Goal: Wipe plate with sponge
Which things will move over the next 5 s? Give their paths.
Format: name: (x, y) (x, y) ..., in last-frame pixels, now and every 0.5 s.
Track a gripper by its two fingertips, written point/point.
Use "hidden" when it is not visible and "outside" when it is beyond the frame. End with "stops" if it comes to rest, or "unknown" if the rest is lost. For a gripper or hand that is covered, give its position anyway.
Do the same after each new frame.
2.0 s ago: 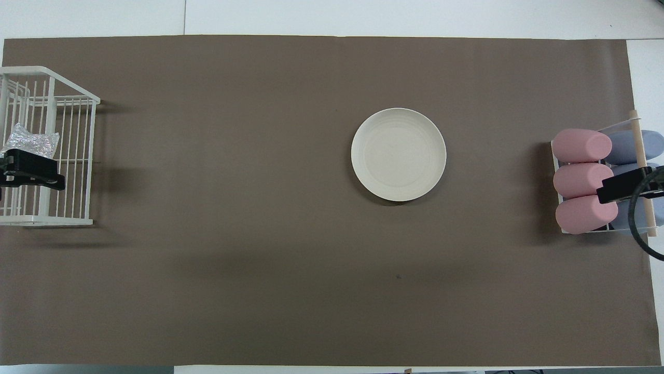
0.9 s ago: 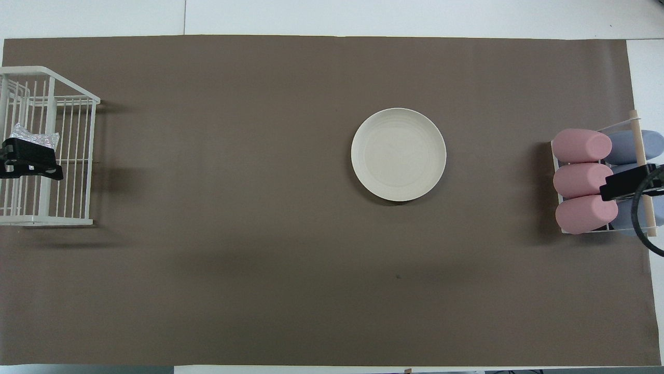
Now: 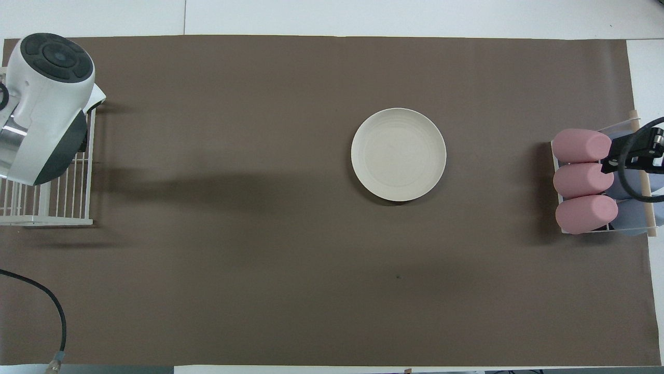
silver mesh sponge: hidden (29, 152) (27, 152) (21, 153) (85, 167) (155, 177) (213, 199) (280, 234) (305, 248) (300, 252) (297, 256)
robot's left gripper: (58, 147)/(0, 142) (54, 143)/(11, 139) (32, 141)/(28, 141) (23, 140)/(20, 141) (78, 151)/(75, 152) (135, 158)/(134, 160) (209, 188)/(209, 190) (263, 220)/(262, 221) (289, 234)/(289, 235) (288, 237)/(288, 238) (287, 240)/(287, 241)
robot's right gripper: outside/(605, 164) (647, 189)/(595, 152) (608, 209)/(568, 161) (540, 234)/(511, 176) (527, 241)/(499, 183) (522, 263)/(492, 204) (467, 279)/(443, 218) (457, 278)/(435, 215) (367, 292)/(365, 227) (329, 292)/(330, 229) (322, 283)/(323, 225)

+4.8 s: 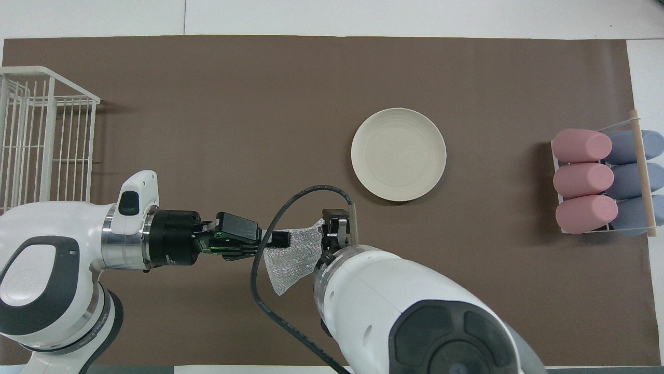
silver mesh sponge: (299, 253) (295, 259) (290, 262) (290, 263) (336, 234) (383, 202) (377, 191) (375, 178) (376, 174) (390, 170) (395, 169)
robot's left gripper: (287, 239)/(287, 240) (288, 243)/(287, 244) (284, 244)/(284, 245) (282, 243)/(278, 254) (256, 235)/(247, 253) (219, 233)/(202, 247) (177, 243)/(147, 253) (151, 233)/(113, 240) (149, 223)/(112, 231) (149, 222)/(112, 230) (147, 218)/(109, 226)
robot's right gripper: (327, 290)/(327, 231) (314, 275)/(314, 236) (311, 257)/(311, 250) (313, 255)/(312, 249) (348, 225)/(347, 219) (407, 192)/(405, 188) (389, 181)/(388, 177) (393, 166)/(391, 163) (390, 165)/(389, 162) (422, 154)/(421, 151) (388, 165)/(386, 162)

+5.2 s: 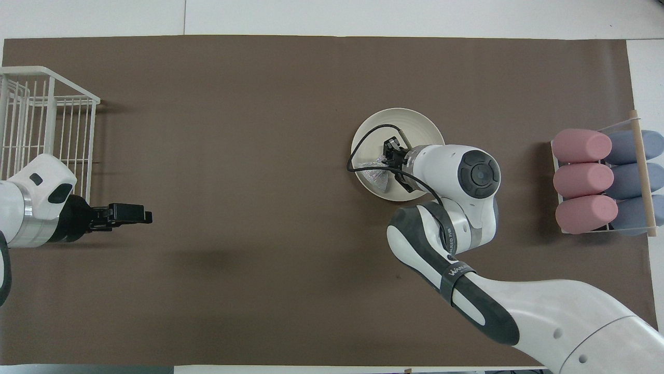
silver mesh sponge: (374, 175) (411, 164) (369, 178) (365, 175) (332, 211) (300, 251) (292, 251) (289, 250) (290, 250) (289, 249) (270, 243)
robot's left gripper: (147, 218)/(109, 226) (147, 218)/(109, 226) (147, 217)/(109, 226) (147, 217)/(110, 226) (181, 198)/(158, 218) (205, 192)/(198, 219) (242, 224)/(233, 247) (274, 234)/(263, 251) (276, 245)/(275, 246) (275, 244)/(274, 245) (251, 234)/(250, 236)
robot's right gripper: (388, 166)/(386, 163) (418, 155)/(416, 152) (383, 168)/(381, 165) (382, 165)/(381, 161) (352, 214)/(351, 208) (315, 257)/(315, 251) (313, 250)/(312, 244) (313, 250)/(312, 244) (313, 249)/(312, 243) (325, 252)/(322, 218) (420, 219)/(388, 167)

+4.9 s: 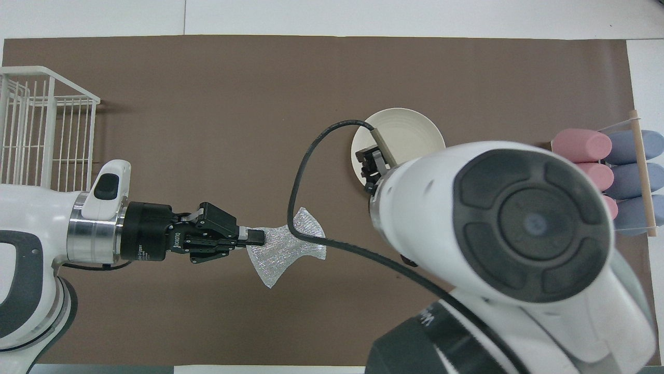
silver mesh sponge: (286, 245) (226, 238) (176, 228) (104, 222) (56, 219) hidden hidden (24, 179) stops
robot's left gripper: (264, 238)/(264, 240) (205, 231)/(204, 232) (147, 215)/(145, 217) (82, 208)/(79, 209) (38, 200)/(35, 200) outside (7, 168)/(4, 168) (30, 168)/(27, 168) (46, 166)/(23, 165) (65, 161)/(10, 162) (47, 152)/outside
robot's right gripper: (390, 233)/(367, 177) (515, 193)/(462, 160) (594, 173)/(531, 167) (632, 164)/(570, 166) (648, 164)/(586, 165) (663, 166)/(604, 166) stops

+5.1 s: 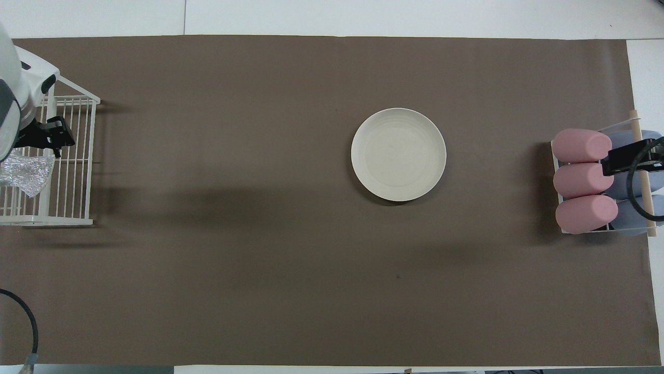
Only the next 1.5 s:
robot's left gripper: (50, 153)/outside (29, 168)/outside (51, 191)/outside (55, 167)/outside

